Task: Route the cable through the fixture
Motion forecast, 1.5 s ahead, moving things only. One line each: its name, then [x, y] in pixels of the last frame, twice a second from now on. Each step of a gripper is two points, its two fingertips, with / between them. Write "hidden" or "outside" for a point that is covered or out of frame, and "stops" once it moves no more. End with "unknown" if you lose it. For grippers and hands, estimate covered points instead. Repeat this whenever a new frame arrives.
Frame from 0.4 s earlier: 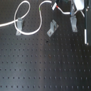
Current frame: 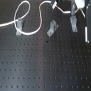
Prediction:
robot gripper: [73, 14]/[73, 12] [71, 13]/[71, 11] [69, 16]/[69, 14] [68, 23]/[68, 20]

